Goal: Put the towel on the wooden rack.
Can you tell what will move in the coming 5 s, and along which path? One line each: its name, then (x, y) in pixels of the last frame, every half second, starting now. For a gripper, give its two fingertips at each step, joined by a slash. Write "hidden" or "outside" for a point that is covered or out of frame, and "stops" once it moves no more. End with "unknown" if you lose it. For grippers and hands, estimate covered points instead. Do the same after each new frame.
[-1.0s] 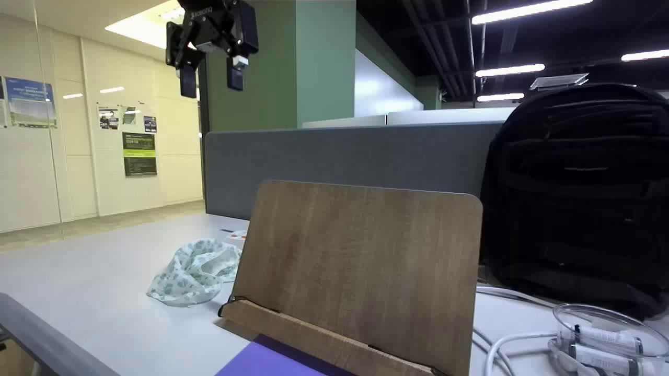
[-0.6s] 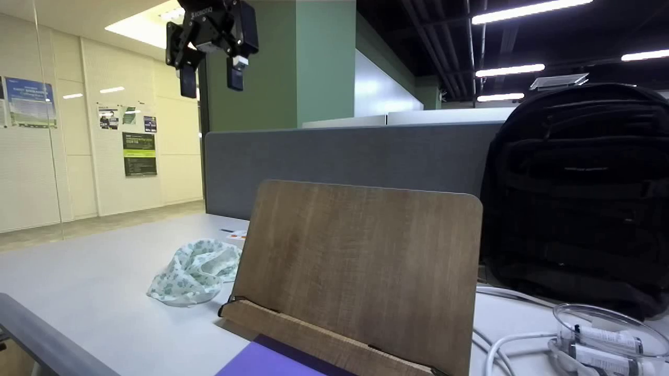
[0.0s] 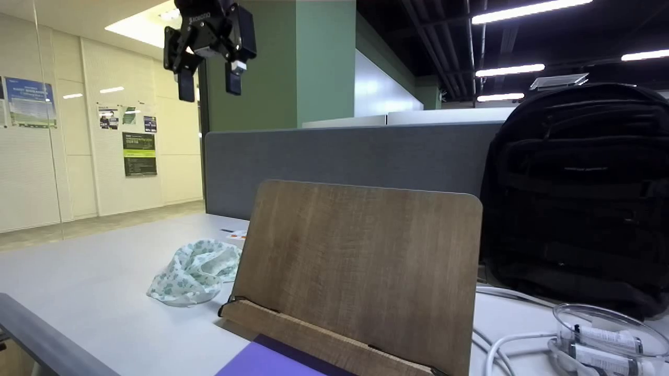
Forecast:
white towel with green pattern: (195, 273) (195, 273) (195, 273) (195, 273) (195, 273) (196, 273) (196, 273) (199, 270) (210, 257) (222, 243) (264, 199)
gripper: (233, 94)/(189, 101) (210, 149)/(166, 152) (177, 184)/(135, 183) (177, 204)/(135, 203) (189, 223)/(143, 229) (188, 247)/(141, 255) (190, 265)/(145, 272) (188, 275)/(161, 280) (186, 269)/(182, 270) (212, 230)/(211, 230) (274, 154)/(274, 154)

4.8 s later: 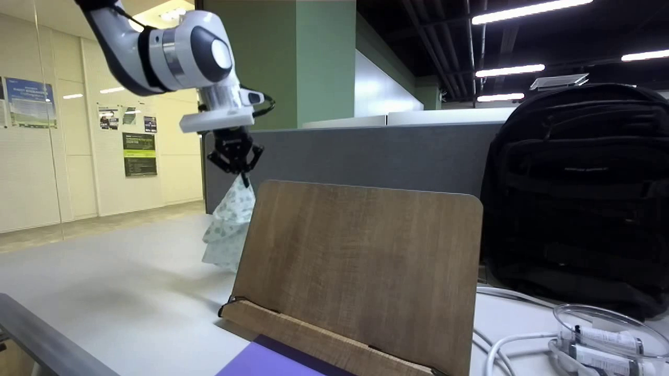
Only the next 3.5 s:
white towel with green pattern: (236, 228) (302, 160) (293, 161) (309, 151) (326, 141) (329, 187) (332, 231) (337, 242)
gripper: (246, 186)/(246, 186) (303, 118)/(302, 118) (302, 121)/(301, 121) (326, 100)/(325, 100) (336, 87)/(335, 87) (331, 87)/(330, 88) (339, 84)/(314, 96) (332, 66)/(281, 89)

